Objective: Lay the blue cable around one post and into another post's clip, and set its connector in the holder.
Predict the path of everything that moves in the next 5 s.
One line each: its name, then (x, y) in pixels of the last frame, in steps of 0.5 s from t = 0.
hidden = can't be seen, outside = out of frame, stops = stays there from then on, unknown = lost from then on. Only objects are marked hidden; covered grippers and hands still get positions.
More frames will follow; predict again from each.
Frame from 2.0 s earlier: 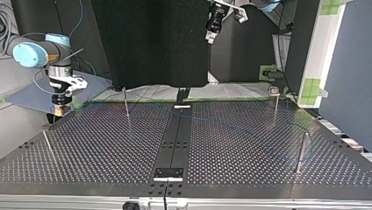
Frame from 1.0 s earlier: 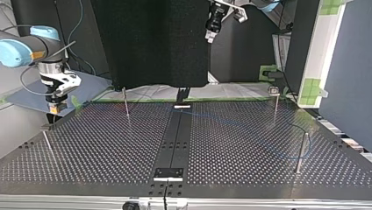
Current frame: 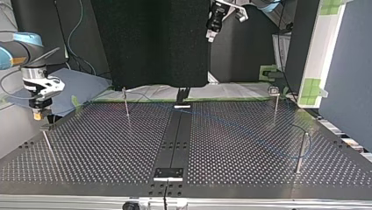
robot's right gripper: (42, 114) (44, 116) (48, 120) (49, 121) (47, 121) (45, 122) (45, 122) (45, 122) (50, 121) (49, 123) (48, 124)

